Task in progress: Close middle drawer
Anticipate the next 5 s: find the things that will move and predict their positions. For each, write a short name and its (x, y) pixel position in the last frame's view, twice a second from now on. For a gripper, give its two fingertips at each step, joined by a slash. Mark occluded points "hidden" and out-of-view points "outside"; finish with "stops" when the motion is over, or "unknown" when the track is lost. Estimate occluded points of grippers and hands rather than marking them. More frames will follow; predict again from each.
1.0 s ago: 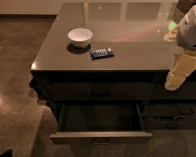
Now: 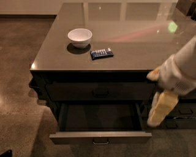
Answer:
robot gripper: (148, 77)/(152, 125) (136, 96)/(142, 143) (136, 100)/(141, 147) (125, 113)/(130, 154) (113, 123)/(121, 156) (112, 124)/(121, 156) (111, 130)/(120, 156) (108, 136)/(117, 156) (106, 142)/(115, 156) (109, 142)/(117, 156) (108, 140)/(115, 156)

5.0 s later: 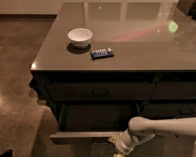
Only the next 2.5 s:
dark gray drawer with metal handle: (100, 125) (100, 121) (100, 114) (100, 112) (100, 110) (100, 109)
robot gripper: (108, 140)/(115, 156) (107, 134)/(113, 156) (106, 128)/(111, 156) (107, 122)/(112, 150) (108, 116)/(112, 144) (108, 113)/(112, 139)

